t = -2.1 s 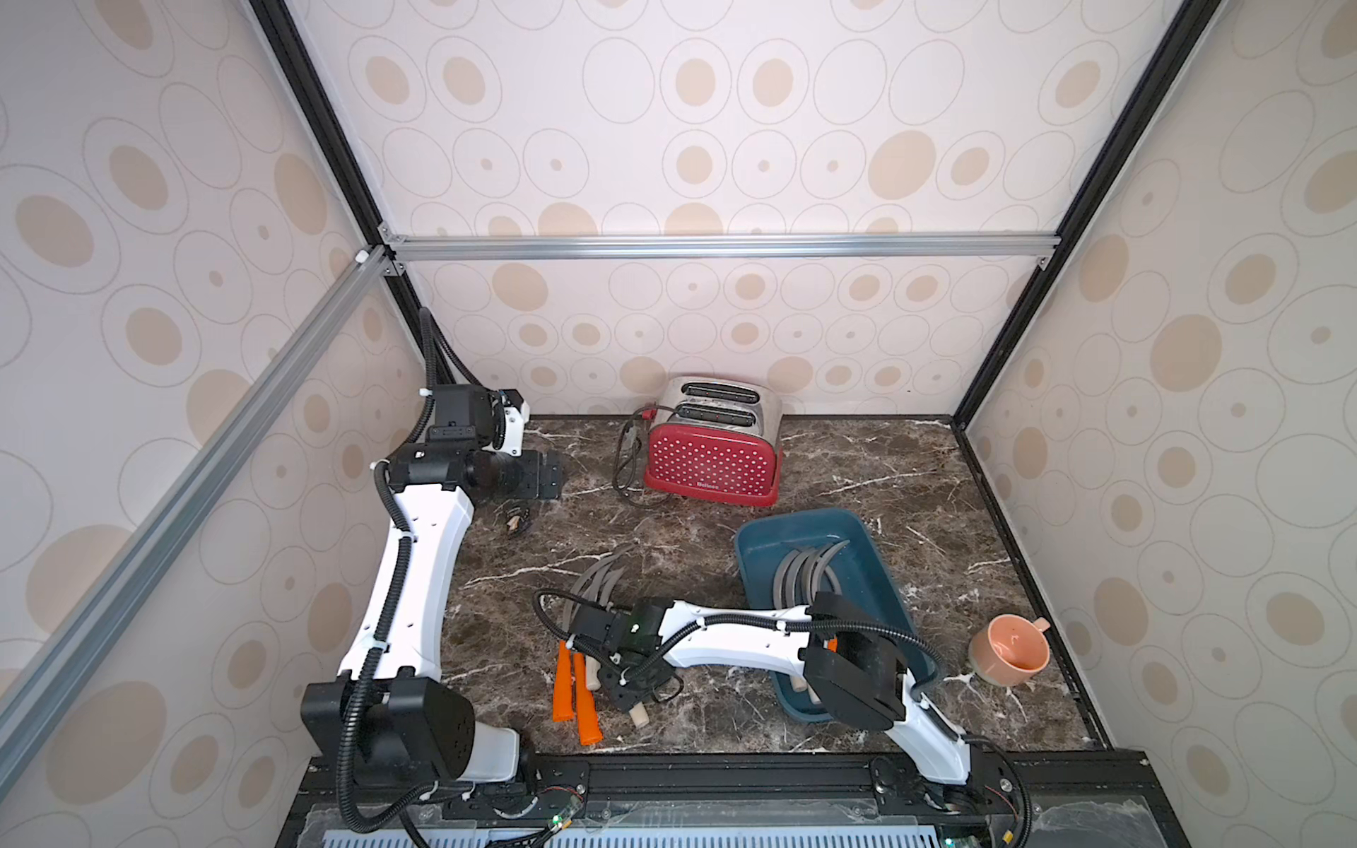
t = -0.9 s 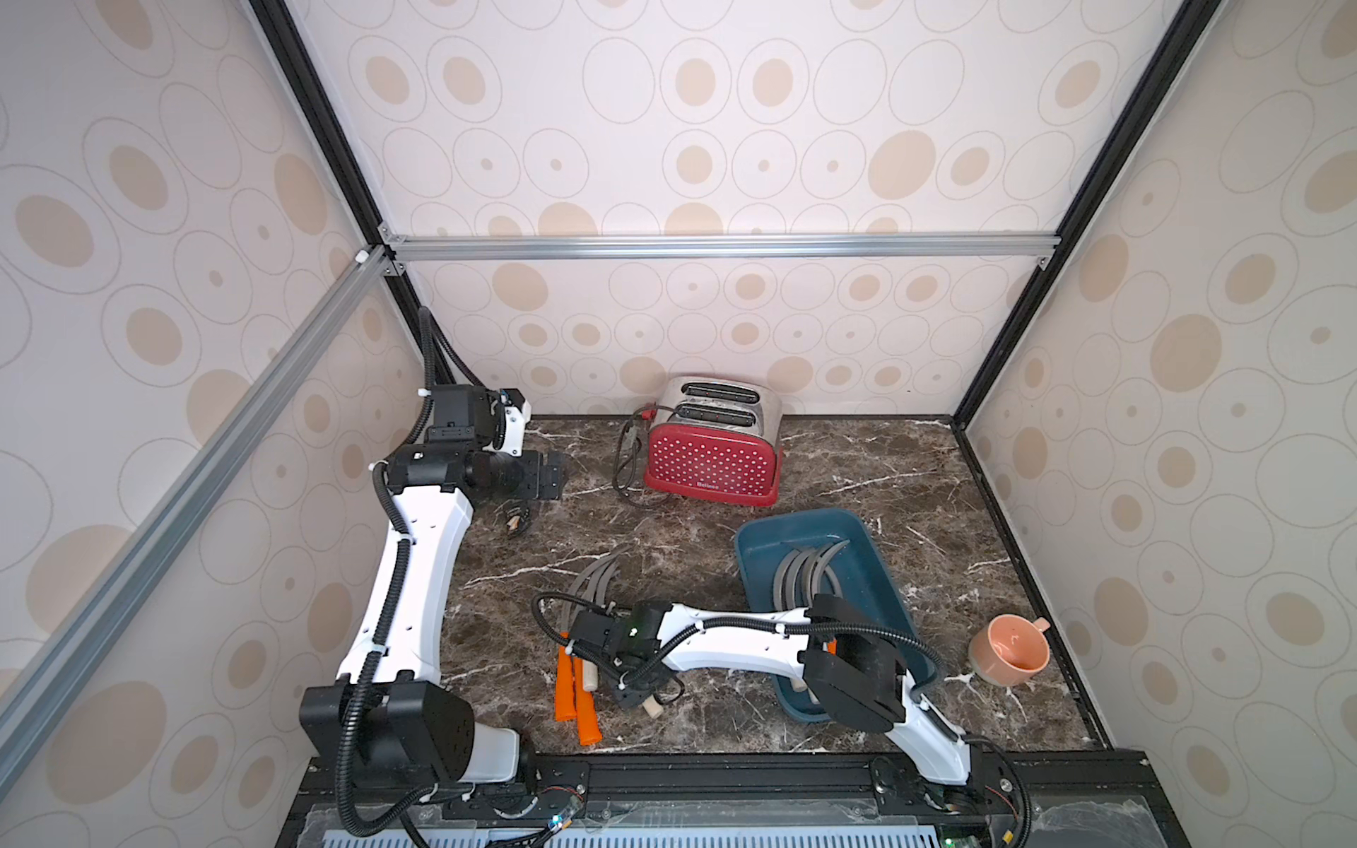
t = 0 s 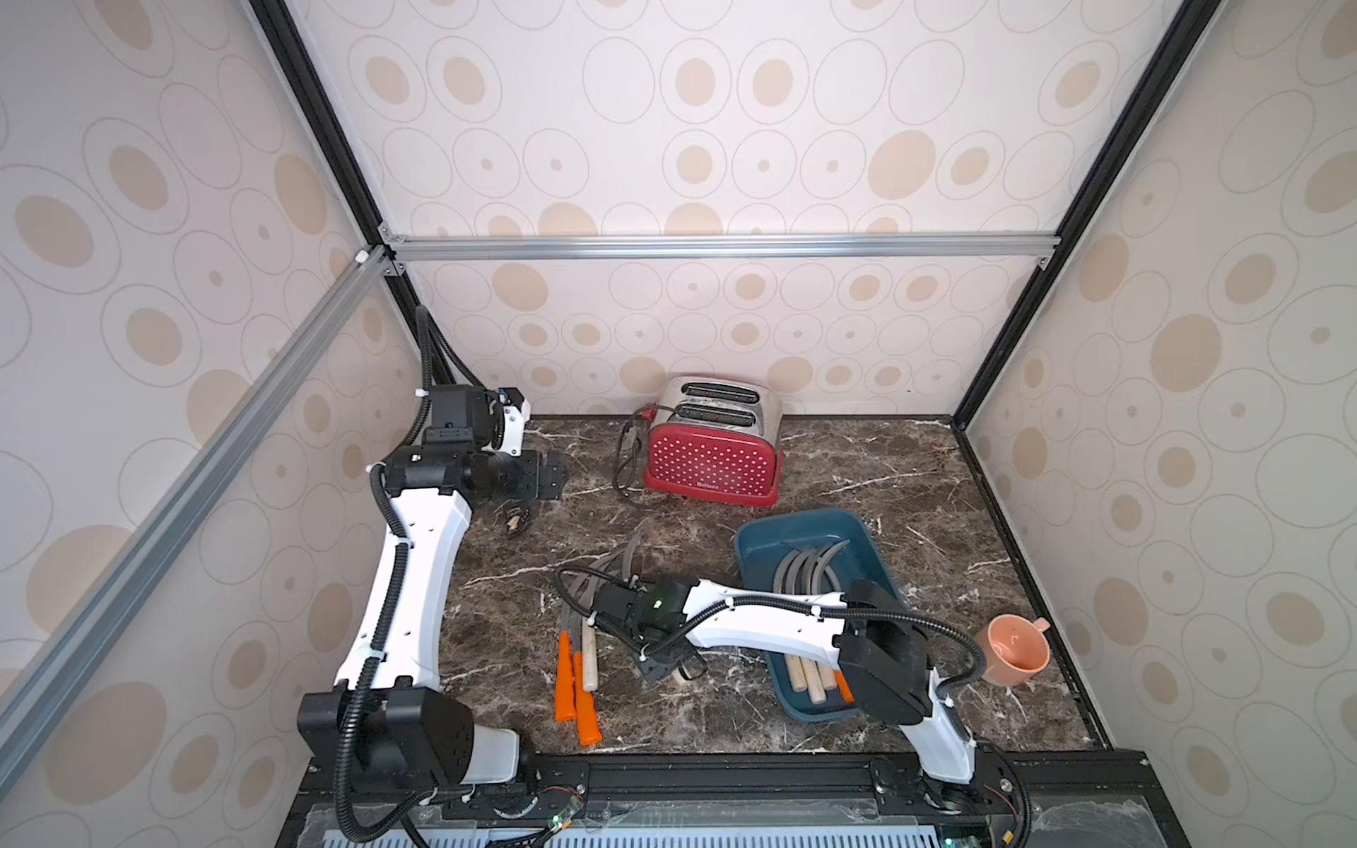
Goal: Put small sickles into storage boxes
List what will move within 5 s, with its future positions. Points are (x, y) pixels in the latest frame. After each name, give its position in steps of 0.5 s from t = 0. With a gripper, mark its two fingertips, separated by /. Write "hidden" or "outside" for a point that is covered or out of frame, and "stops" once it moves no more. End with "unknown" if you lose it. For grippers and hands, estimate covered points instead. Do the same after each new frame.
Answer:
wooden-handled sickle: (651, 617) (693, 589) (782, 589) (791, 602) (788, 614) (783, 624) (781, 627) stops
robot's left gripper: (511, 475)/(566, 474) (511, 475)/(566, 473) (512, 471)/(567, 469) (517, 468)/(571, 467) (524, 469)/(577, 469) (528, 469)/(580, 469) (532, 469)/(584, 470) (534, 469)/(586, 470) (535, 469)/(587, 470) (531, 464)/(584, 465) (517, 448)/(573, 447)
robot's right gripper: (662, 657)/(672, 650) (704, 626)/(714, 620) (783, 616)/(794, 612) (801, 627)/(812, 624) (788, 641)/(800, 638) (784, 651)/(795, 648) (783, 654)/(794, 652) (780, 655)/(796, 651) (784, 653)/(803, 648) (765, 584)/(788, 578) (716, 552)/(764, 536)

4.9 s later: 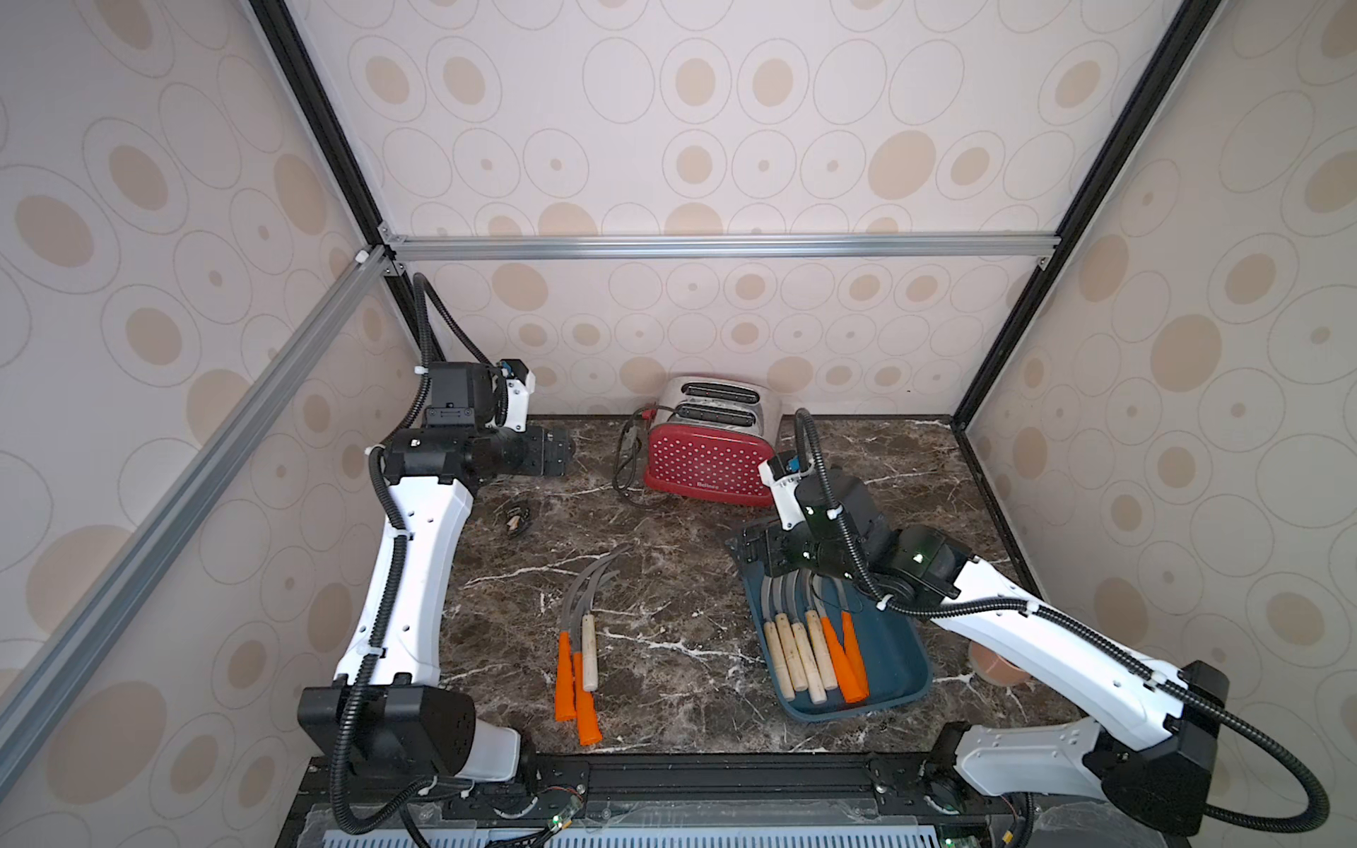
robot's left gripper: (519, 446)/(575, 447) (499, 460)/(555, 453) (485, 475)/(543, 465) (491, 483)/(547, 471) (498, 481)/(553, 470) stops
robot's right gripper: (723, 537)/(773, 522) (681, 584)/(709, 575) (606, 630)/(636, 618) (580, 644)/(613, 630) (580, 654)/(612, 640) (581, 656)/(609, 642) (583, 660)/(609, 646) (589, 658)/(613, 646) (585, 658)/(609, 645) (587, 665)/(610, 652) (597, 664)/(614, 653)

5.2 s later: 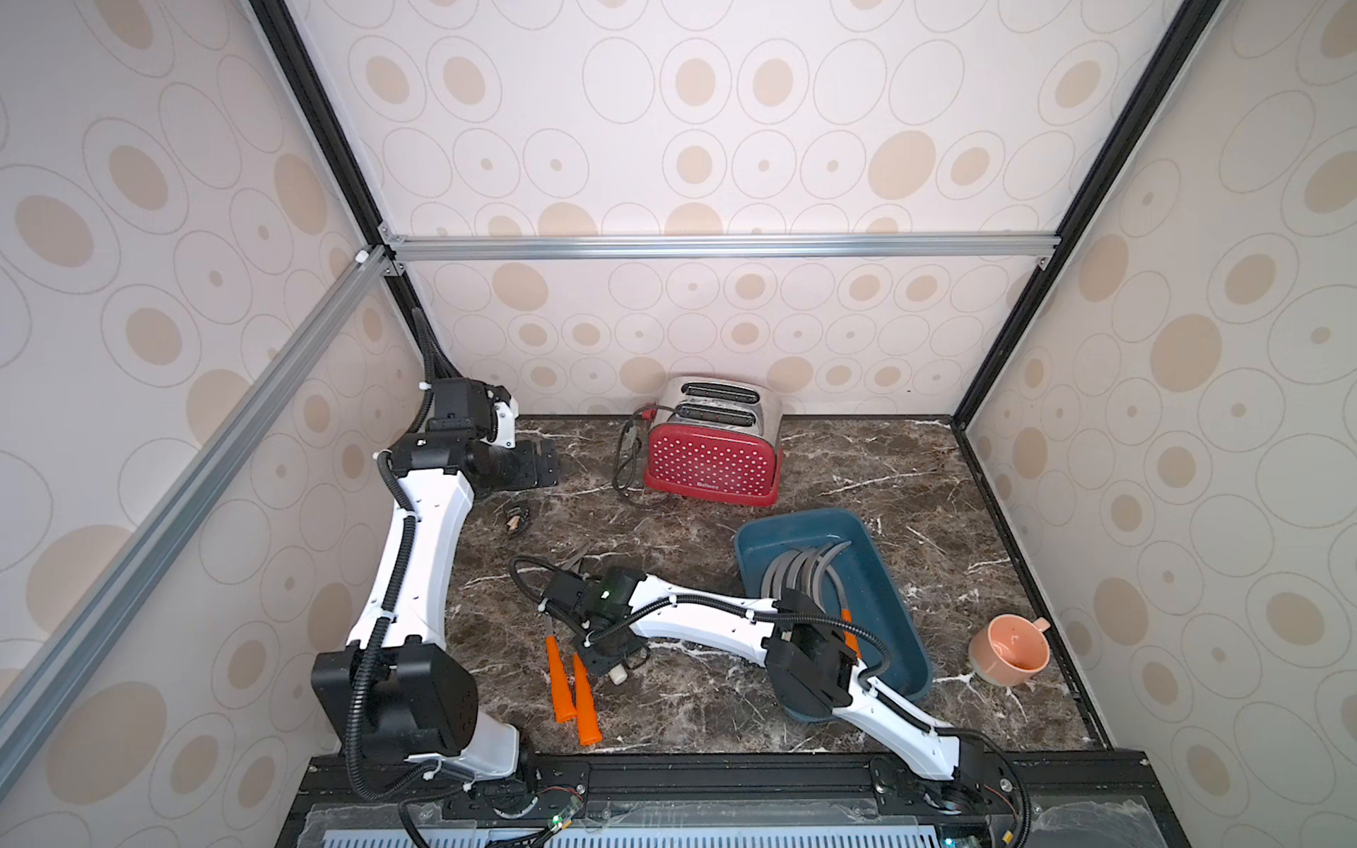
wooden-handled sickle: (592, 623) (594, 619) (609, 607) (629, 591) (668, 581) (736, 576) (816, 604) (827, 628) stops
robot's right gripper: (600, 664)/(616, 654) (607, 659)/(617, 652) (631, 646)/(640, 639) (654, 631)/(662, 623) (663, 619)/(673, 611) (736, 607)/(747, 601) (814, 638)/(826, 635) (830, 662)/(843, 661) (836, 662)/(848, 661) stops

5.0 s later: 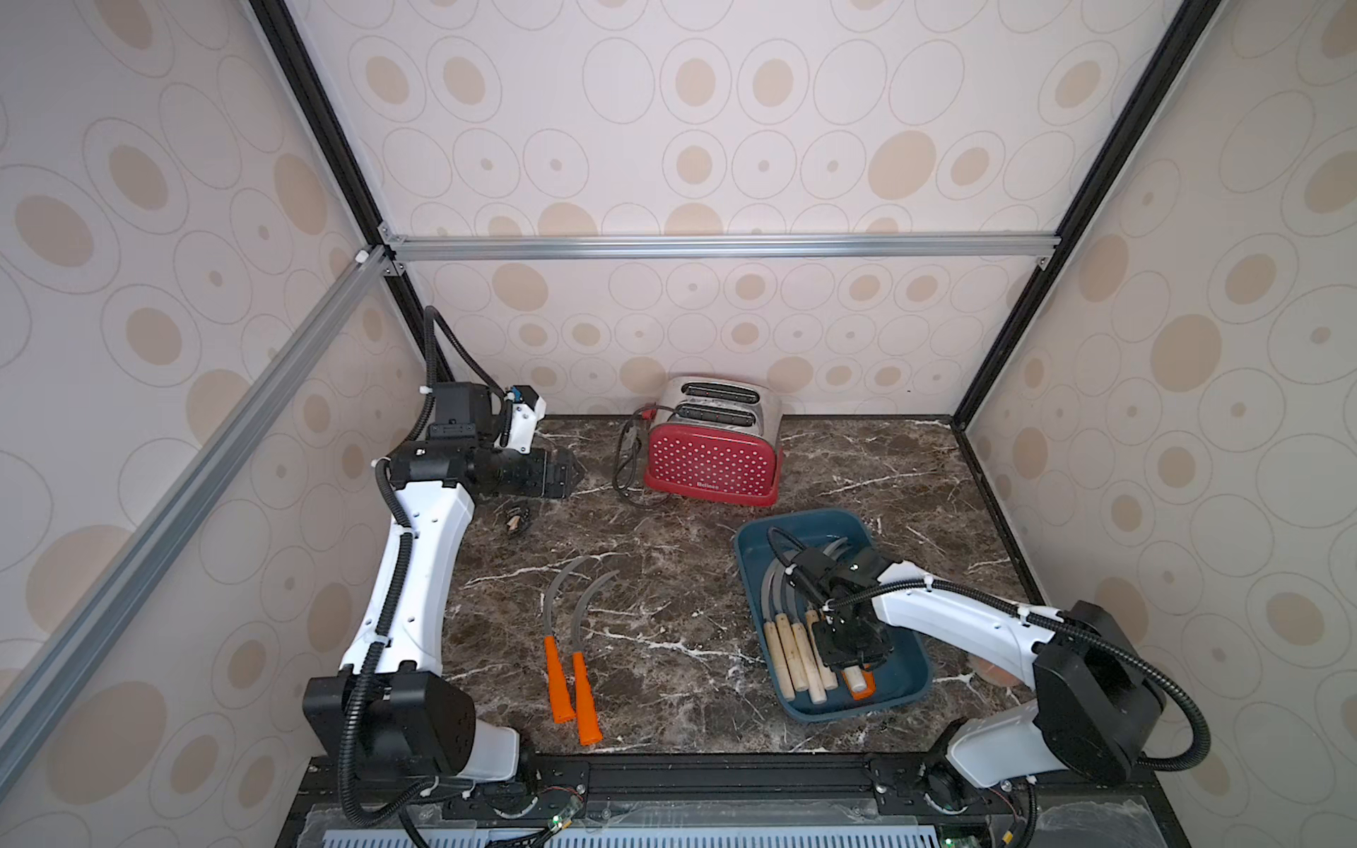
robot's left gripper: (533, 471)/(583, 473) (534, 471)/(584, 473) (534, 471)/(584, 473) (528, 470)/(580, 472) (516, 472)/(570, 469) (511, 461)/(564, 456) (511, 469)/(565, 466) (502, 461)/(559, 463) (510, 468)/(566, 471) (502, 473)/(560, 474) (504, 486)/(561, 485)
robot's right gripper: (837, 662)/(858, 658) (841, 656)/(864, 651) (847, 652)/(870, 647) (825, 621)/(847, 618) (754, 601)/(775, 598) (681, 615)/(702, 609) (669, 610)/(693, 604) (692, 584)/(735, 566) (714, 593)/(763, 574) (718, 581)/(771, 549) (711, 590)/(766, 578)

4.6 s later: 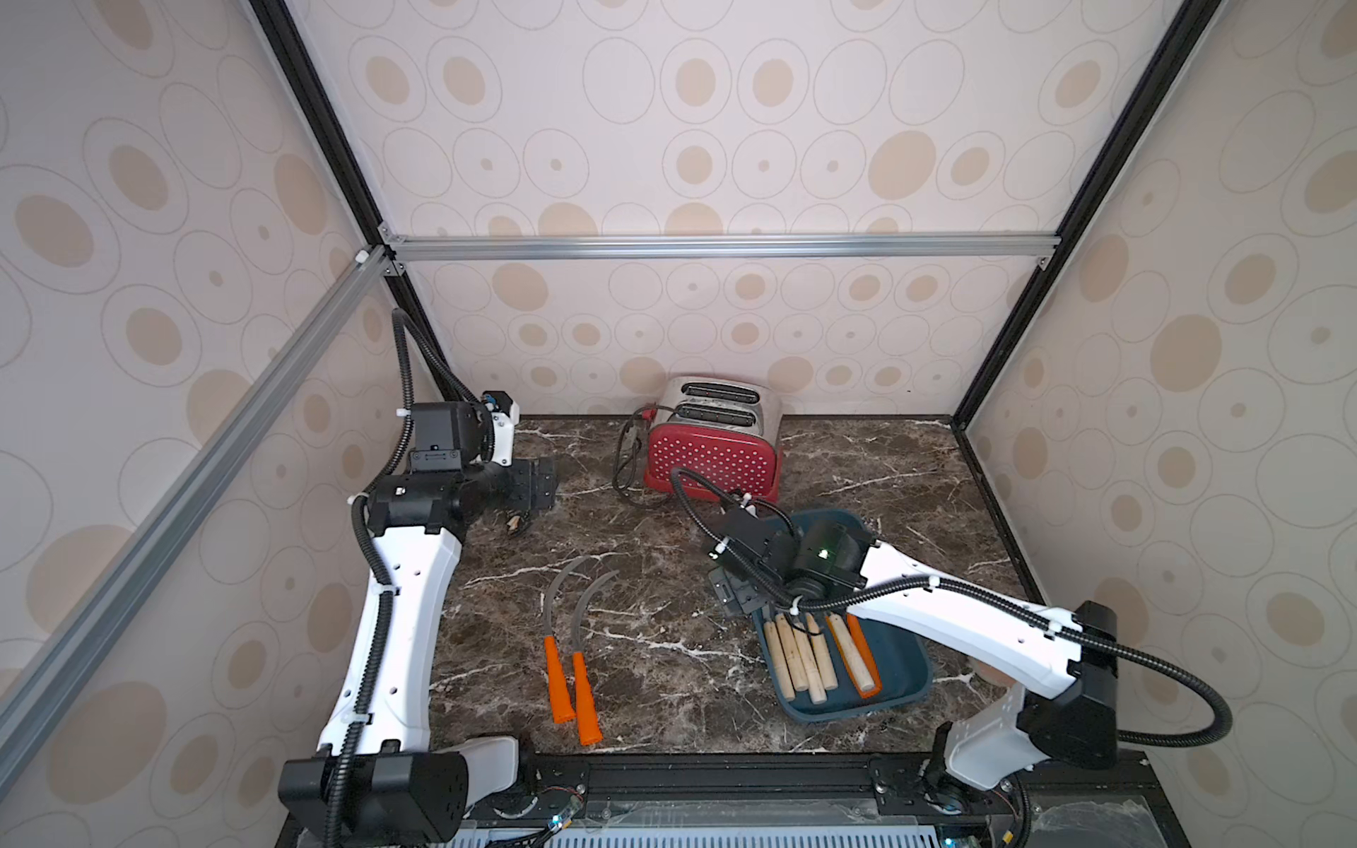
robot's right gripper: (726, 579)/(780, 552) (697, 588)/(752, 577) (614, 624)/(667, 607) (564, 679)/(619, 647) (588, 708)/(622, 687) (581, 726)/(615, 704) (576, 730)/(607, 710) (584, 729)/(609, 713) (592, 724)/(617, 707) stops

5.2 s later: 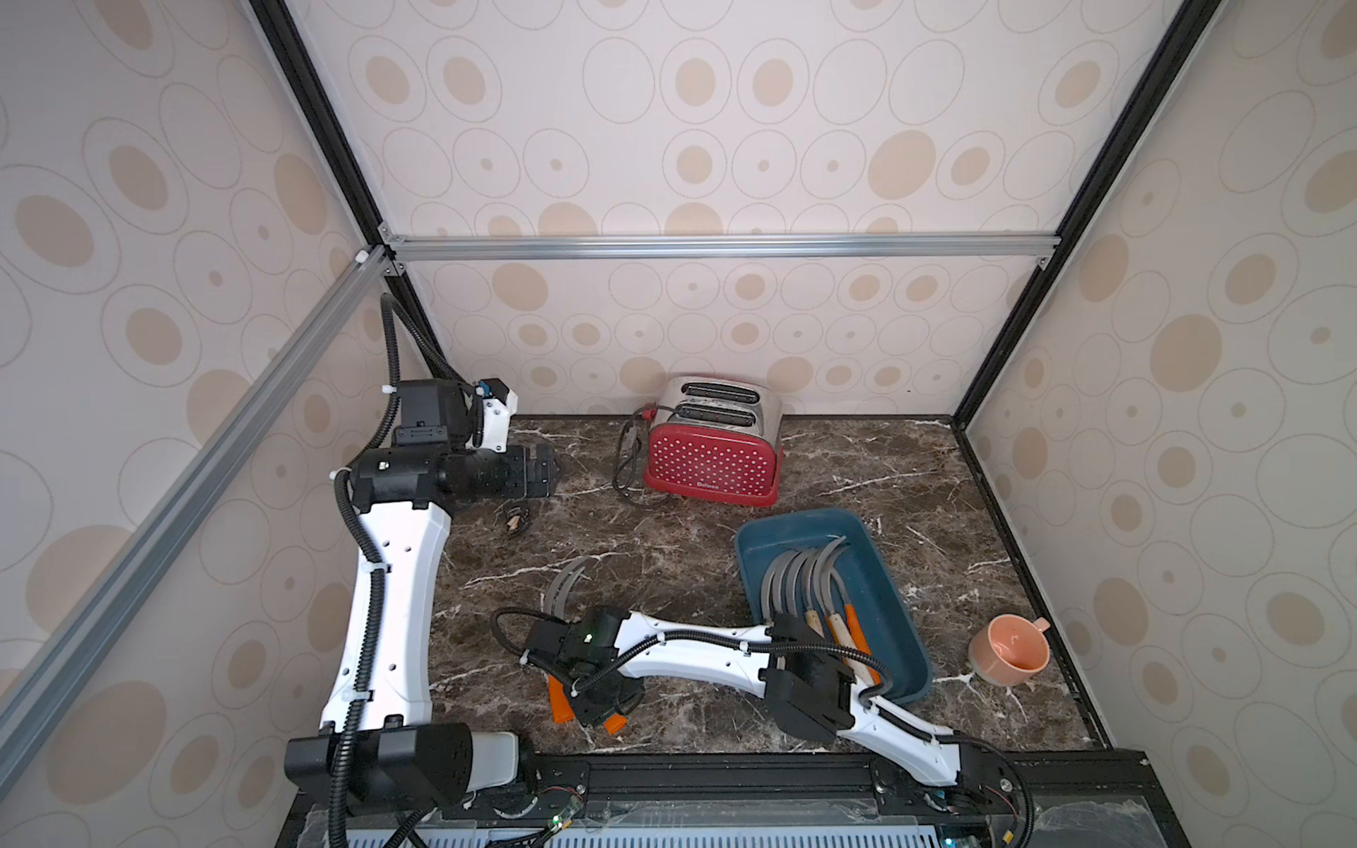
orange-handled sickle: (587, 661) (598, 651) (623, 638) (641, 623) (660, 611) (696, 603) (738, 604) (784, 611) (784, 618) (783, 625) (784, 630)
robot's left gripper: (507, 472)/(563, 468) (504, 462)/(561, 459) (503, 456)/(560, 453) (501, 450)/(558, 446) (500, 447)/(558, 443) (498, 439)/(556, 435) (501, 439)/(558, 433) (502, 438)/(559, 432) (509, 447)/(563, 441) stops
robot's right gripper: (598, 716)/(612, 706) (615, 705)/(629, 695) (644, 687)/(656, 676) (665, 671)/(676, 660) (684, 656)/(693, 644) (711, 647)/(722, 635) (772, 645)/(787, 636) (807, 664)/(822, 658) (799, 669)/(815, 665) (786, 673)/(810, 666) (783, 669)/(816, 659)

